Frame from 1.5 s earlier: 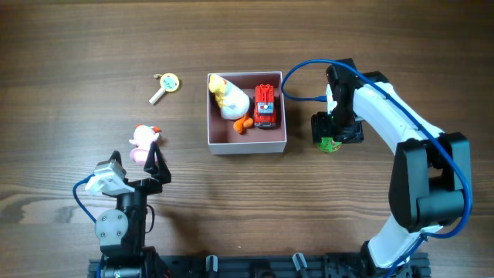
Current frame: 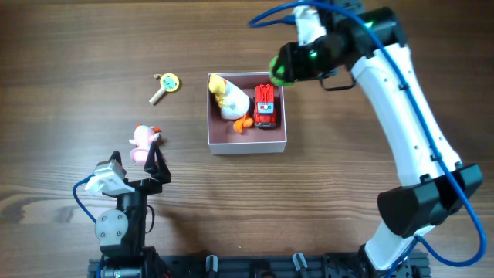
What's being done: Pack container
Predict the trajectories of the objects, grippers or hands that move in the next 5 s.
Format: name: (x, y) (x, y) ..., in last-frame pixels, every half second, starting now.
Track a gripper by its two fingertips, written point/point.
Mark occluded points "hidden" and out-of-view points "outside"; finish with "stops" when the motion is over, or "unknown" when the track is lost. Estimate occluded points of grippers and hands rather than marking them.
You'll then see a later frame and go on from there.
green patterned ball: (282, 71) (278, 84) (273, 98) (271, 106) (271, 107) (270, 115) (269, 134) stops
robot's right gripper: (274, 74)/(291, 72) (251, 93)/(268, 88) (257, 103)/(276, 97) (259, 110)/(278, 103) (257, 111)/(280, 103) (256, 111)/(281, 103) (254, 111)/(282, 101) (266, 81)/(303, 74) (365, 61)/(408, 73) (425, 63)/(469, 81) (448, 53)/(492, 72)

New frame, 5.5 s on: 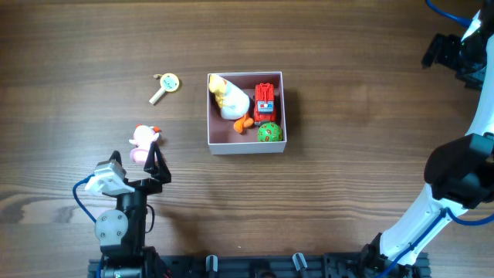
robot's left gripper: (119, 150)/(154, 143) (118, 150)/(153, 143) (113, 142)/(149, 139) (79, 95)/(131, 92) (98, 71)/(144, 67) (115, 119)/(153, 105) (116, 119)/(154, 108) (125, 142)/(162, 132) (131, 140)/(166, 135) (134, 141)/(168, 136) (132, 146)/(167, 140)
robot's right gripper: (426, 64)/(466, 82) (426, 59)/(466, 77) (433, 40)/(472, 57) stops

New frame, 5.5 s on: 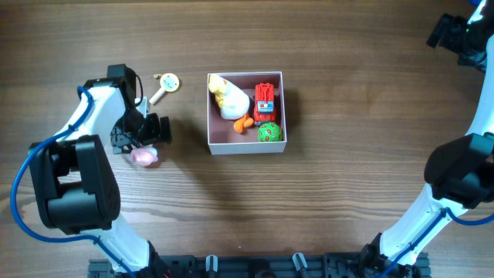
toy duck with pink hat: (144, 145) (145, 145) (149, 145) (148, 131) (158, 82) (156, 111) (125, 149) (104, 157) stops
robot's left gripper: (137, 146)/(170, 139) (141, 148)/(167, 142) (147, 149)/(159, 146) (146, 132)/(154, 130) (145, 75)/(155, 72) (210, 70)/(222, 72) (214, 78)/(227, 81) (119, 108)/(159, 95) (96, 125)/(135, 106) (85, 154)/(125, 130) (96, 171)/(133, 147)

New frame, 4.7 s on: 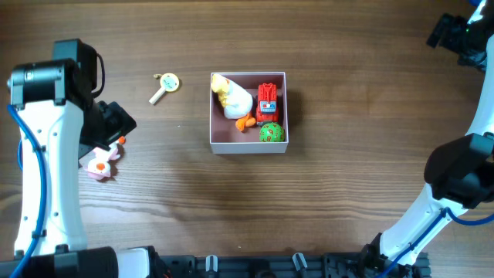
toy duck with pink hat: (104, 157) (104, 157) (104, 157) (104, 157) (104, 157) (105, 158) (106, 142) (106, 125) (122, 80) (242, 73) (244, 98)
robot's left gripper: (84, 161)/(124, 134) (82, 167)/(118, 143) (57, 136)/(94, 116) (81, 143)/(116, 131) (95, 159)/(130, 148) (101, 162)/(129, 153) (111, 158)/(117, 156) (116, 143)/(117, 143) (132, 81)/(133, 81) (238, 77)/(242, 79) (238, 97)/(244, 101)

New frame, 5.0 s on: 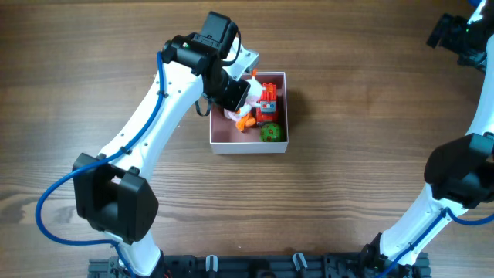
toy duck with pink hat: (244, 98) (237, 121) (234, 130) stops
robot's left gripper: (238, 97)/(244, 101) (229, 104)/(247, 114) (198, 59)/(236, 66) (131, 61)/(171, 59) (126, 54)/(163, 65) (141, 70)/(172, 80) (150, 82)/(181, 93) (152, 87)/(182, 97) (153, 87)/(182, 99) (155, 89)/(178, 99) (160, 88)/(170, 92)

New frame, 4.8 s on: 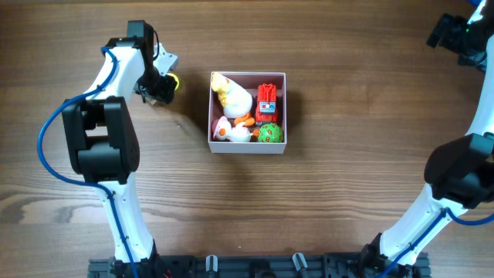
yellow rattle drum with wooden handle: (165, 88) (166, 88) (168, 78) (184, 45) (232, 86) (234, 94) stops
robot's left gripper: (157, 88)/(172, 94) (162, 89)/(167, 91) (164, 90)/(166, 91) (184, 32)/(188, 34) (224, 76)/(229, 80) (226, 83)/(240, 92) (227, 50)/(259, 71) (191, 34)/(232, 50) (176, 37)/(220, 48) (176, 40)/(220, 50) (169, 51)/(213, 62)

